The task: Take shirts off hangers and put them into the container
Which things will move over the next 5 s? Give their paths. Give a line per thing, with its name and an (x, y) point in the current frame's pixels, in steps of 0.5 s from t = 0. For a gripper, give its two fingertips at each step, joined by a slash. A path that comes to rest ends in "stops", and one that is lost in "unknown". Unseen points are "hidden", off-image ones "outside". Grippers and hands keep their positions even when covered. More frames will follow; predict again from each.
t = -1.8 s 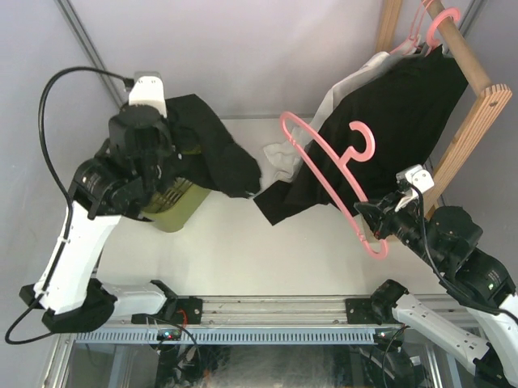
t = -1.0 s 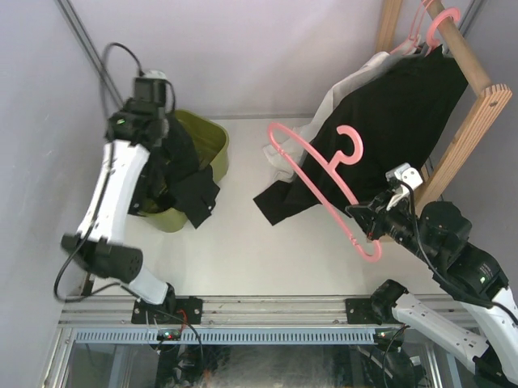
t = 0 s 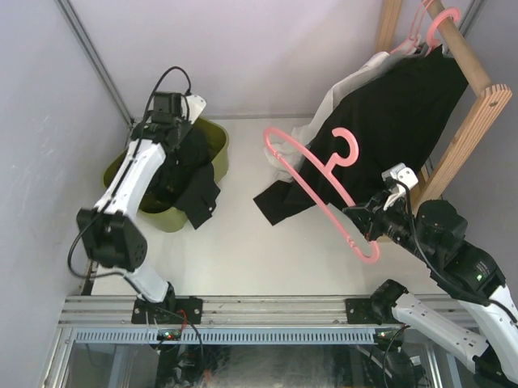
robot's left gripper: (170, 135)/(170, 135) (153, 128)/(182, 137) (208, 206)/(233, 211) (195, 227)/(219, 215) (190, 225)/(211, 208) (197, 213)/(201, 209) (188, 208)/(201, 199) (184, 221)/(206, 206) (194, 206)/(203, 200) (212, 181)/(212, 181) (169, 157)/(169, 157)

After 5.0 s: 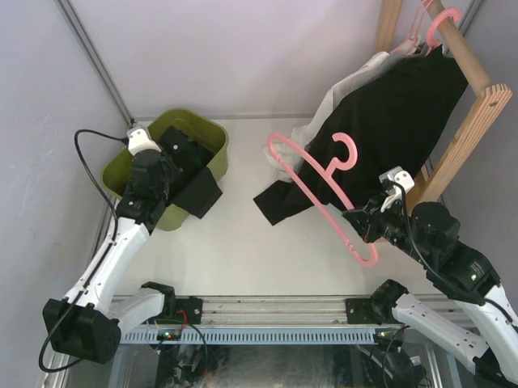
robot's left gripper: (168, 157)/(168, 157) (157, 180)/(180, 166) (187, 207)/(212, 197) (193, 218)/(218, 210) (205, 201)/(219, 197) (212, 180)/(212, 180) (188, 150)/(205, 146) (201, 205)/(223, 201) (207, 198)/(228, 191) (220, 172)/(220, 172) (209, 182)/(231, 176)

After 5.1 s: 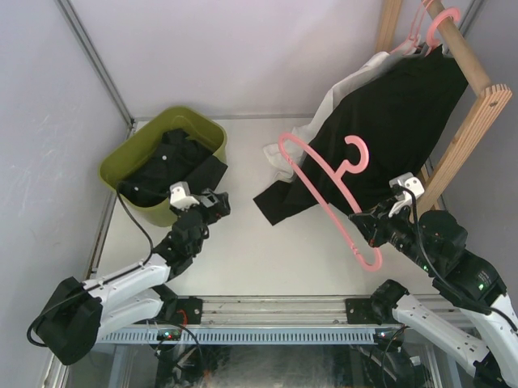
pink plastic hanger: (333, 192) (332, 193) (335, 193) (335, 193) (333, 193) (326, 192) (315, 187) (306, 180) (300, 173) (297, 169) (293, 167)
robot's left gripper: (203, 202)/(225, 193) (200, 208)/(223, 199) (205, 190)/(224, 183) (220, 179)/(220, 179) (203, 123)/(203, 123) (189, 164)/(206, 160) (173, 149)/(201, 142) (248, 194)/(275, 213) (284, 216)/(309, 245) (286, 221)/(309, 246) (293, 223)/(300, 230)
robot's right gripper: (352, 214)/(353, 213) (351, 215)/(353, 214) (355, 215)/(356, 214) (353, 215)/(355, 214) (352, 215)/(353, 214) (349, 215)/(350, 214) (337, 211)/(338, 210) (322, 198)/(323, 198) (306, 189)/(308, 190) (299, 185)/(301, 186) (295, 185)/(296, 186)

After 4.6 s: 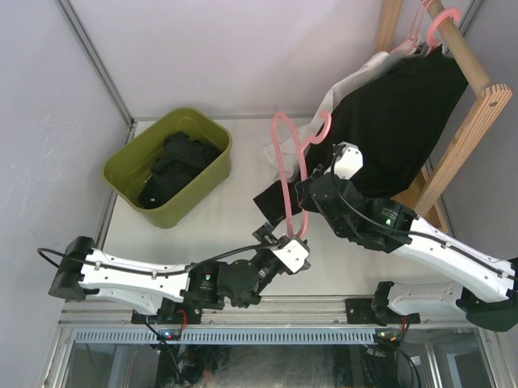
pink plastic hanger: (297, 168) (292, 167) (286, 165) (266, 158) (242, 149) (224, 143) (254, 158) (281, 170) (324, 168) (384, 133) (430, 105)
robot's left gripper: (285, 218)/(305, 239) (292, 223)/(297, 227) (274, 212)/(285, 218) (274, 211)/(274, 211) (227, 192)/(227, 192) (210, 182)/(211, 183) (182, 213)/(182, 213) (228, 226)/(228, 226) (283, 197)/(283, 197) (323, 152)/(323, 152) (365, 129)/(365, 130)
robot's right gripper: (299, 185)/(301, 186) (296, 185)/(297, 185) (290, 184)/(292, 185) (286, 185)/(292, 187) (293, 195)/(304, 195) (313, 209)/(325, 206) (339, 218)/(351, 214) (347, 223)/(356, 215) (347, 231)/(354, 219) (353, 235)/(360, 222) (355, 234)/(362, 222)

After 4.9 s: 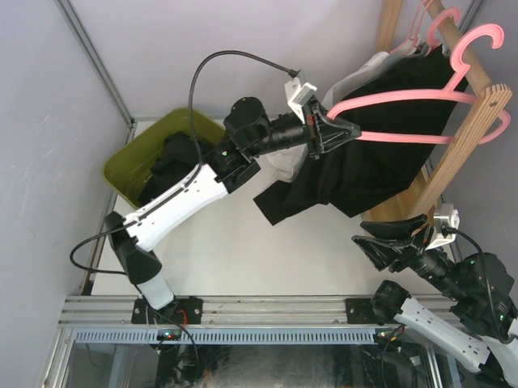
pink plastic hanger: (429, 104) (435, 111) (441, 117) (445, 120) (444, 117) (444, 121) (440, 122) (436, 123) (434, 117) (445, 121) (437, 113)
black shirt: (376, 139) (376, 139) (376, 139) (377, 139) (378, 140) (378, 140) (379, 139) (380, 138) (376, 139) (358, 148) (328, 166)
pink plastic hanger: (417, 73) (417, 73) (417, 73) (417, 73) (419, 73) (419, 72) (420, 71) (421, 69) (410, 73) (377, 94) (318, 128)
robot's left gripper: (360, 130)/(360, 131) (364, 143)/(364, 143) (330, 149)/(345, 172) (309, 122)/(328, 140) (346, 114)/(353, 119) (359, 107)/(366, 113) (368, 108)/(368, 108) (370, 99)/(370, 99) (346, 117)/(346, 117) (332, 110)/(332, 110) (263, 172)/(263, 172)
robot's right gripper: (354, 234)/(362, 222) (356, 232)/(364, 220) (351, 223)/(361, 213) (343, 215)/(354, 208) (349, 217)/(359, 210) (355, 218)/(366, 212) (356, 219)/(366, 213) (356, 219)/(367, 213) (357, 220)/(367, 214) (352, 219)/(363, 213) (338, 207)/(348, 203)

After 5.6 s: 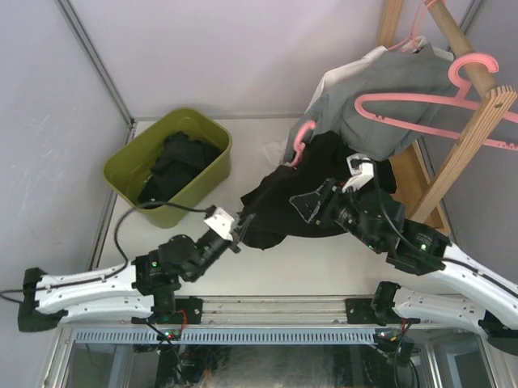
pink plastic hanger: (447, 111) (441, 119) (445, 113) (447, 114) (447, 116) (444, 118) (437, 116) (445, 123) (442, 120) (438, 118) (435, 116)
black shirt: (316, 192) (316, 196) (314, 199) (309, 191) (305, 192) (301, 208) (298, 251) (295, 252) stops
pink plastic hanger: (293, 175) (291, 191) (299, 194) (313, 178) (315, 172) (294, 184) (269, 220) stops
robot's left gripper: (253, 211)/(253, 211) (262, 222)/(262, 222) (269, 228)/(270, 229) (246, 212)/(273, 239) (215, 193)/(243, 214) (199, 190)/(225, 208) (223, 199)/(236, 217) (259, 202)/(267, 207) (258, 194)/(266, 196) (259, 191)/(269, 194) (265, 191)/(272, 194)
robot's right gripper: (292, 198)/(304, 197) (286, 196)/(299, 202) (284, 199)/(289, 202) (302, 195)/(303, 196) (317, 218)/(318, 217) (324, 203)/(325, 200) (294, 227)/(294, 226) (288, 224)/(289, 222) stops

